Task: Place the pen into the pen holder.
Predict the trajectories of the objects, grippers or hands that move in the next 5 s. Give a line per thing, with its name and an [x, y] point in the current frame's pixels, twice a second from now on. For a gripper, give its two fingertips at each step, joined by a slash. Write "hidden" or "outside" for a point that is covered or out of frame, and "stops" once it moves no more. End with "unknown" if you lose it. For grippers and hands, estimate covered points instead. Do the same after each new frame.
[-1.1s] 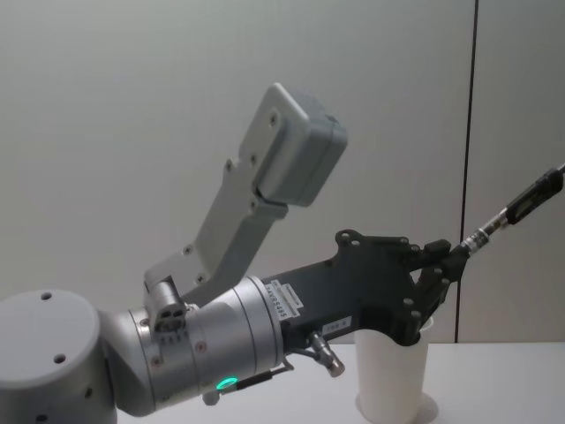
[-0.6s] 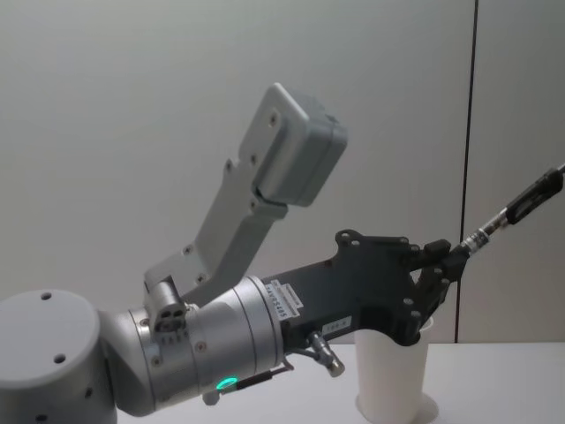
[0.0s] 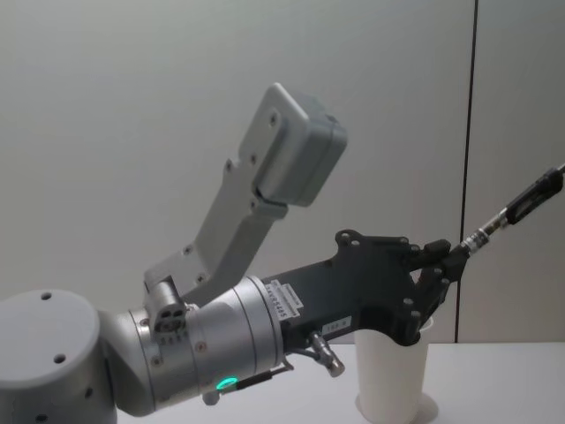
right gripper: outside outside outside [556, 201]/[558, 231] [545, 185]/[549, 221] [537, 182]/[540, 222] [532, 179]/[537, 221] [530, 177]/[534, 218] [531, 180]/[536, 206] [539, 178]/[546, 196] [542, 171]/[547, 190]

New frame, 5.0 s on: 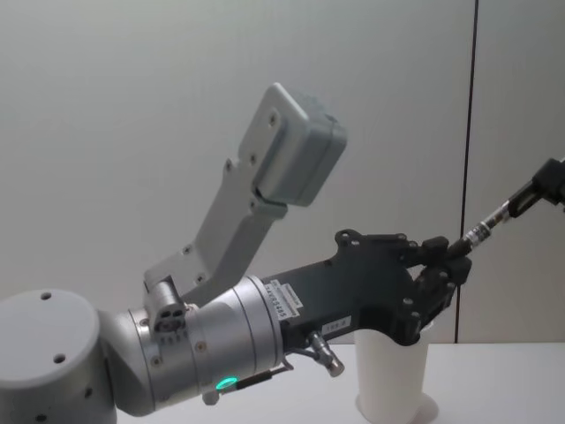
black and clear pen: [503, 213] [502, 213] [502, 213] [505, 208] [494, 201] [465, 203] [440, 223] [425, 239] [417, 274] [411, 337] [410, 350]
left gripper: [443, 244]/[465, 264] [434, 236]/[478, 275] [425, 229]/[490, 286] [421, 226]/[495, 291] stops
right gripper: [542, 171]/[547, 190] [544, 164]/[549, 180] [546, 157]/[551, 171] [543, 150]/[547, 160] [521, 147]/[525, 153] [484, 153]/[489, 157] [452, 175]/[457, 178] [432, 195]/[438, 195] [416, 209]/[425, 206] [402, 217]/[414, 215] [398, 220]/[410, 219]

